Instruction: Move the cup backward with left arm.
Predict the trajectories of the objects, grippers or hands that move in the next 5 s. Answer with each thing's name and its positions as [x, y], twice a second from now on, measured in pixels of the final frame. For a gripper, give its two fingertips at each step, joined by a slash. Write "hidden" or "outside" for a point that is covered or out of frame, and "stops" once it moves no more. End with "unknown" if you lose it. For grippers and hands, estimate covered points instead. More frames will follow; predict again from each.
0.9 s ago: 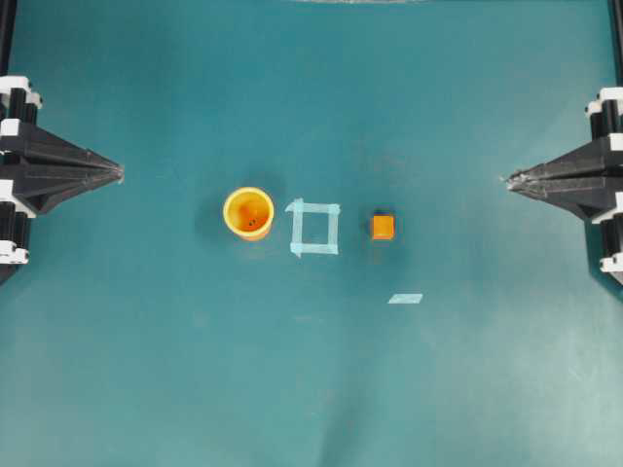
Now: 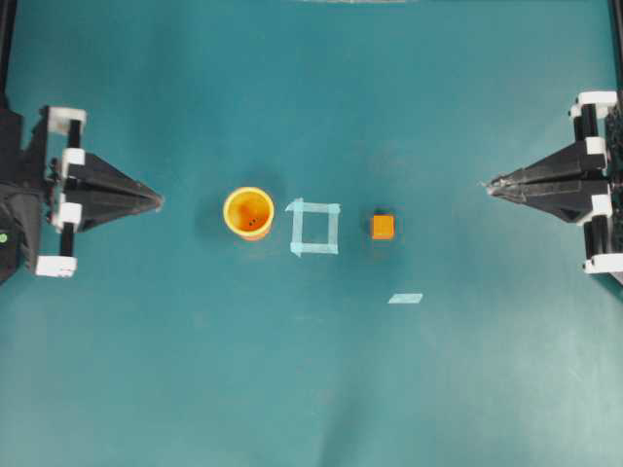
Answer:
orange cup: [248, 214] [248, 214] [248, 214] [248, 214] [248, 214] [249, 214] [252, 214] [258, 217] [260, 215] [261, 190] [259, 160]
robot's left gripper: [162, 198]/[161, 207] [196, 193]/[192, 243] [200, 182]/[198, 239] [201, 184]/[203, 239] [223, 186]/[226, 245] [245, 190]/[248, 247] [254, 190]/[258, 248] [270, 195]/[273, 248] [271, 199]/[274, 246] [271, 183]/[275, 230] [267, 138]/[277, 184]

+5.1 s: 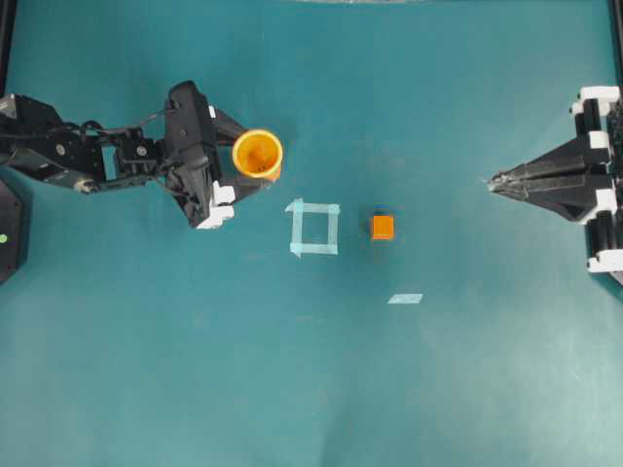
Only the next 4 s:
orange cup: [258, 156] [257, 119] [258, 86] [253, 56] [249, 44] [247, 40] stops
robot's left gripper: [266, 134]/[276, 179] [262, 101]/[277, 143] [260, 69]/[279, 108] [256, 37]/[279, 75] [248, 24]/[272, 60] stops

